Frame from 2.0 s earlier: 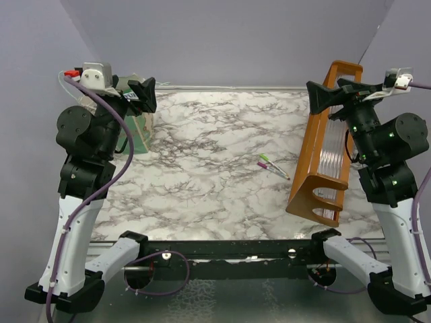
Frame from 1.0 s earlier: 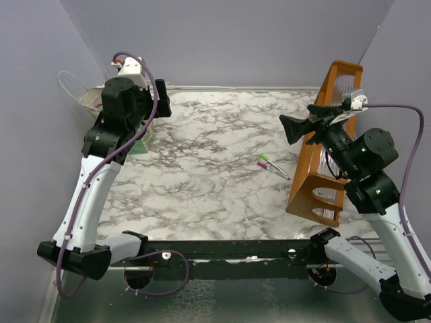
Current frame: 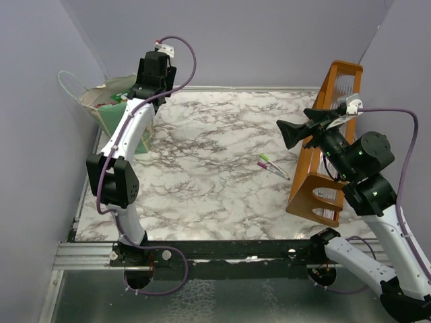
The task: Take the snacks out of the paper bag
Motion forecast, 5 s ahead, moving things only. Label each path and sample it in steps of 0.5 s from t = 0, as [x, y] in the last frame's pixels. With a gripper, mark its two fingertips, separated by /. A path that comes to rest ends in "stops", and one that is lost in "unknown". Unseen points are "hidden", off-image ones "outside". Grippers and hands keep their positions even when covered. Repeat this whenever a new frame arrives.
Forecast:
green paper bag: [121, 113] [121, 113] [146, 126] [201, 154] [235, 166] [235, 166] [234, 166] [233, 166] [212, 166] [204, 166] [204, 166]
green and yellow candy packet: [121, 98] [121, 98] hidden hidden [250, 155] [250, 155] [249, 155] [248, 155] [226, 154] [218, 154] [218, 154]
purple candy packet: [104, 105] [104, 105] hidden hidden [218, 157] [218, 157] [218, 157] [216, 155] [195, 159] [187, 161] [187, 161]
green and yellow candy packet: hidden hidden hidden hidden [234, 155] [234, 155] [234, 155] [232, 154] [211, 156] [203, 157] [203, 157]
robot's left gripper: [143, 82]/[160, 86] [155, 86]/[155, 86] [182, 112]/[182, 112] [250, 133]/[250, 133] [247, 123]/[259, 127] [181, 114]/[208, 118] [184, 132]/[207, 132] [189, 127]/[189, 127] [162, 137]/[162, 137] [158, 137]/[159, 137] [158, 137]/[159, 137]
robot's right gripper: [279, 119]/[304, 109] [276, 122]/[300, 112] [272, 124]/[295, 114] [269, 125]/[291, 115] [267, 125]/[289, 115] [265, 126]/[286, 117] [274, 127]/[295, 129] [282, 136]/[303, 139] [270, 138]/[288, 141] [249, 143]/[258, 147] [246, 136]/[249, 139]

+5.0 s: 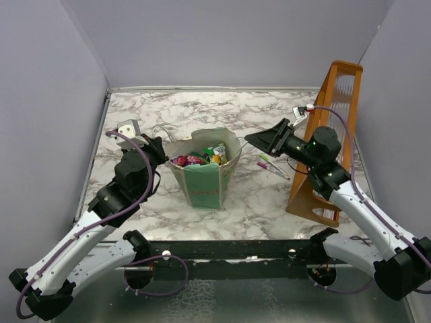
green paper bag: [204, 166] [204, 166] [204, 166] [204, 166] [204, 166] [215, 152] [221, 147] [227, 147] [210, 163] [214, 172] [218, 172]
green and yellow candy packet: [218, 154] [218, 154] [218, 154] [218, 154] [216, 154] [220, 138] [224, 130] [221, 129] [206, 148] [215, 157] [221, 158]
purple candy packet: [187, 161] [187, 161] [187, 161] [187, 161] [187, 161] [197, 154] [201, 150] hidden [192, 176] [207, 185] [212, 187]
green and yellow candy packet: [203, 157] [203, 157] [203, 157] [203, 157] [202, 157] [208, 145] [212, 139] hidden [197, 161] [211, 166] [217, 166]
robot's left gripper: [158, 137]/[159, 137] [158, 137]/[159, 137] [158, 137]/[158, 137] [157, 138]/[157, 138] [157, 138]/[157, 138] [167, 140]/[168, 139] [157, 147]/[175, 140] [163, 126]/[190, 125] [171, 136]/[197, 138] [192, 159]/[208, 163] [204, 157]/[220, 166]
robot's right gripper: [246, 137]/[248, 140] [244, 131]/[245, 134] [234, 135]/[235, 137] [232, 131]/[234, 132] [230, 128]/[230, 128] [228, 99]/[229, 99] [235, 93]/[236, 93] [230, 105]/[230, 104] [211, 128]/[211, 127] [225, 130]/[225, 130] [228, 126]/[229, 126]

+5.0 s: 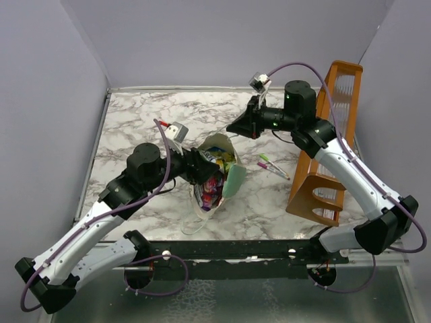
green paper bag: [217, 174] [230, 154] [240, 137] [238, 148] [234, 157] [234, 157] [234, 157] [234, 158] [234, 158] [239, 159] [238, 158]
green and yellow candy packet: [220, 159] [229, 142] [239, 128] [236, 135] [235, 141] [237, 141] [238, 141] [238, 141] [239, 142] [239, 144] [225, 133]
purple candy packet: [211, 188] [218, 157] [230, 151] [230, 161] [226, 172] [226, 173] [226, 174] [226, 174] [226, 174] [234, 172] [237, 170]
green and yellow candy packet: [217, 168] [222, 148] [232, 139] [231, 144] hidden hidden hidden hidden hidden [238, 155] [238, 151]
robot's left gripper: [204, 157]/[220, 166] [208, 152]/[224, 162] [206, 152]/[223, 162] [213, 156]/[227, 164] [224, 154]/[236, 159] [221, 146]/[237, 152] [225, 145]/[235, 149] [215, 151]/[233, 157] [224, 154]/[233, 157] [226, 154]/[227, 154] [216, 147]/[216, 147]
robot's right gripper: [228, 127]/[228, 127] [239, 102]/[239, 102] [237, 89]/[237, 89] [226, 120]/[227, 120] [228, 122]/[228, 121] [229, 123]/[229, 122] [234, 121]/[234, 121] [233, 121]/[233, 120] [233, 120]/[234, 120] [238, 117]/[239, 117] [244, 114]/[244, 114]

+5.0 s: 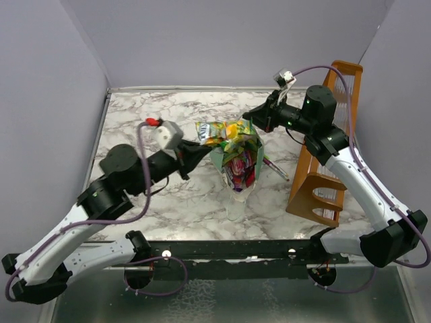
green and yellow candy packet: [224, 133] [193, 135] [163, 138] [150, 119] [154, 110] stops
robot's left gripper: [210, 145]/[211, 146] [166, 130]/[167, 130] [161, 147]/[161, 147] [157, 117]/[158, 117] [156, 115]/[170, 114] [153, 129]/[171, 119] [184, 135]/[196, 140] [249, 174]/[260, 186] [239, 172]/[244, 177] [236, 168]/[245, 176] [234, 167]/[242, 174]

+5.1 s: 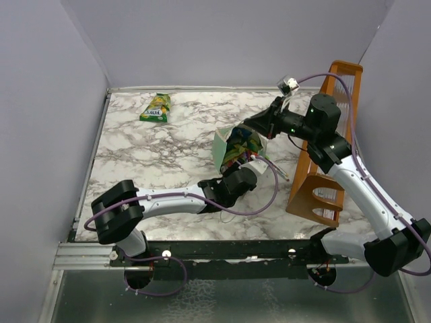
purple candy packet: [240, 167] [242, 162] [227, 153] [196, 145] [173, 142] hidden [123, 112] hidden [128, 128] stops
green and yellow candy packet: [242, 149] [248, 154] [250, 159] [246, 160] stops
robot's left gripper: [235, 168]/[240, 173] [235, 165]/[236, 167] [222, 154]/[224, 155] [186, 144]/[188, 145] [159, 147]/[161, 147] [138, 118]/[140, 118] [123, 120]/[130, 119] [128, 113]/[148, 104] [169, 150]/[187, 149] [219, 147]/[235, 161] [247, 167]/[260, 184]

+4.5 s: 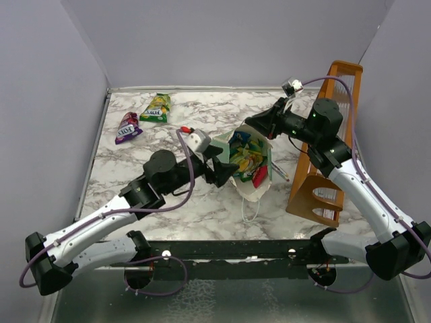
green paper bag: [244, 161] [243, 162] [243, 163] [244, 168] [245, 173] [246, 168] stops
green and yellow candy packet: [246, 160] [246, 159] [246, 157] [246, 164] [245, 173] [248, 174] [249, 175] [250, 161] [227, 146] [191, 133] [175, 126]
robot's left gripper: [224, 149]/[239, 164] [246, 167]/[258, 183] [245, 164]/[253, 176] [234, 161]/[244, 173] [238, 164]/[248, 178] [243, 166]/[243, 167] [244, 167]/[244, 167] [245, 152]/[246, 152] [207, 140]/[208, 140] [183, 126]/[184, 126] [161, 115]/[161, 115]

